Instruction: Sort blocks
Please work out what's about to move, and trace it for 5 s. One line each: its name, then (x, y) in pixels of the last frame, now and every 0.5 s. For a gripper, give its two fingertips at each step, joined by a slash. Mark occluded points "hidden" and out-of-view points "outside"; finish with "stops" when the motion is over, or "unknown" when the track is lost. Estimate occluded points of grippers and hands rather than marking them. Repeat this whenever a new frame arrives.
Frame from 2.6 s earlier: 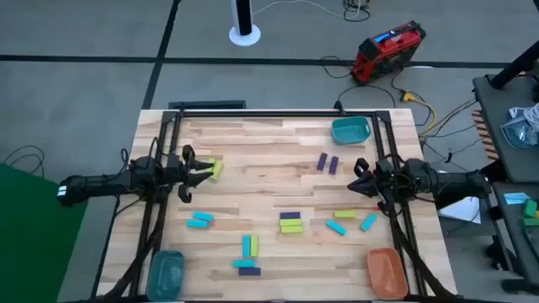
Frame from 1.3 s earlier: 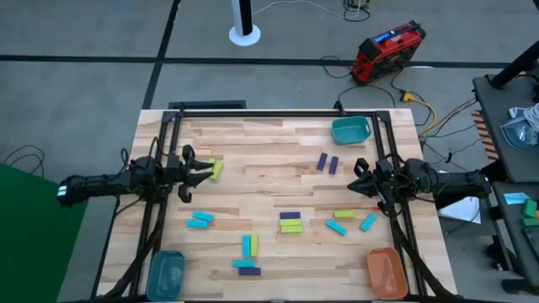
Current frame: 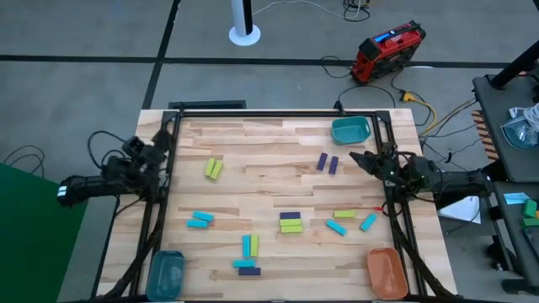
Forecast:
left gripper: (169, 130)/(165, 125) (184, 132)/(179, 126) (199, 133)/(194, 128) (214, 135)/(208, 130) (185, 162)/(183, 156) (174, 160)/(174, 154) (168, 156)/(167, 150) stops
right gripper: (349, 152)/(349, 155) (345, 139)/(345, 142) (340, 126)/(340, 130) (335, 113)/(335, 117) (340, 129)/(341, 134) (342, 141)/(347, 145) (345, 153)/(357, 155) (341, 159)/(355, 161) (337, 161)/(352, 163) (334, 163)/(348, 165) (331, 165)/(345, 167)

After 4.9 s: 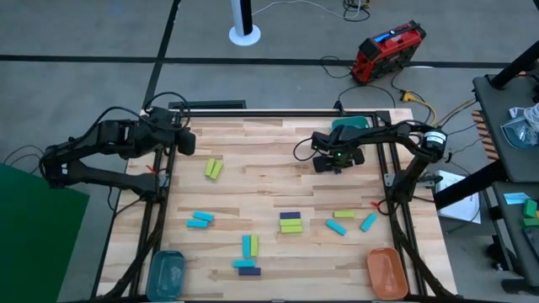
purple block: (337, 166) (338, 166) hidden hidden hidden hidden hidden hidden (354, 132) stops
right gripper: (331, 165)/(345, 167) (333, 166)/(343, 167) (337, 159)/(345, 161) (344, 139)/(352, 140) (347, 131)/(354, 131) (350, 130)/(358, 129) (353, 130)/(362, 129) (351, 129)/(363, 128) (349, 129)/(364, 127) (343, 133)/(357, 131) (336, 138)/(348, 135)

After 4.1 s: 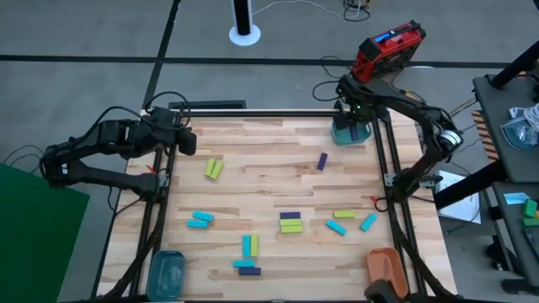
left gripper: (168, 156)/(167, 150) (168, 156)/(167, 150) (168, 156)/(167, 150) (169, 156)/(168, 150) (173, 157)/(173, 151) (187, 161)/(188, 155) (205, 165)/(210, 161) (209, 166)/(221, 166) stops
right gripper: (349, 129)/(364, 127) (342, 134)/(355, 132) (334, 138)/(346, 136) (330, 140)/(341, 139) (336, 138)/(345, 142) (349, 150)/(356, 155) (355, 140)/(364, 146) stops

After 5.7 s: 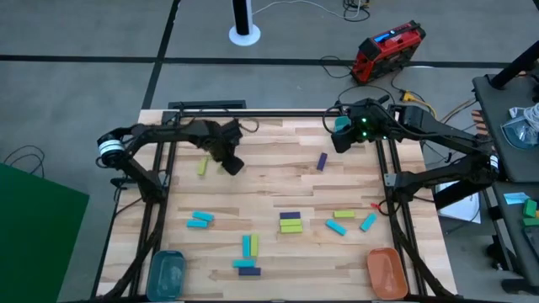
lime green block: (223, 164) (256, 141) (269, 146) (273, 145) hidden hidden (308, 148) (331, 179) (360, 218) hidden hidden
left gripper: (219, 162)/(227, 165) (252, 139)/(259, 143) (266, 146)/(272, 151) (271, 144)/(277, 149) (274, 144)/(280, 149) (274, 142)/(283, 150) (277, 142)/(283, 153) (273, 143)/(279, 153) (268, 144)/(273, 152) (264, 143)/(270, 150) (263, 141)/(269, 148)
right gripper: (355, 136)/(365, 142) (318, 137)/(325, 147) (284, 129)/(280, 141) (277, 133)/(276, 144) (275, 137)/(274, 145) (277, 139)/(278, 146) (302, 143)/(306, 149) (330, 175)/(336, 179) (358, 215)/(365, 215) (377, 248)/(385, 246) (386, 265)/(393, 264)

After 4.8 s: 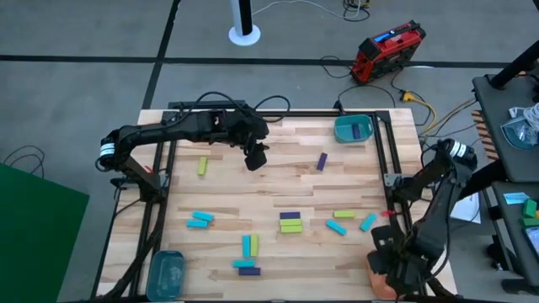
lime green block: hidden hidden hidden hidden (376, 259) hidden hidden hidden (381, 270) stops
left gripper: (263, 141)/(269, 148) (263, 141)/(269, 148) (263, 141)/(269, 148) (263, 141)/(269, 148) (263, 141)/(269, 146) (263, 141)/(269, 146) (263, 141)/(269, 146) (263, 141)/(269, 147) (262, 141)/(269, 147) (250, 139)/(255, 149) (239, 146)/(245, 157)
right gripper: (386, 265)/(393, 263) (385, 265)/(393, 264) (385, 266)/(393, 264) (383, 264)/(390, 262) (374, 258)/(382, 256) (375, 264)/(383, 262) (375, 267)/(384, 264) (369, 264)/(384, 260) (347, 239)/(361, 237) (329, 211)/(338, 203) (305, 178)/(305, 166)

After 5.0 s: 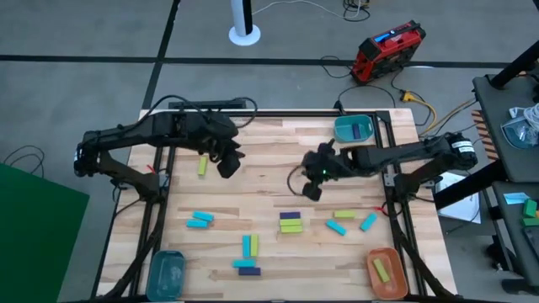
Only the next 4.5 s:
left gripper: (239, 146)/(245, 157) (212, 183)/(217, 173) (205, 206)/(209, 196) (202, 217)/(206, 207) (202, 220)/(205, 209) stops
right gripper: (305, 178)/(305, 166) (307, 162)/(307, 149) (309, 161)/(310, 148) stops

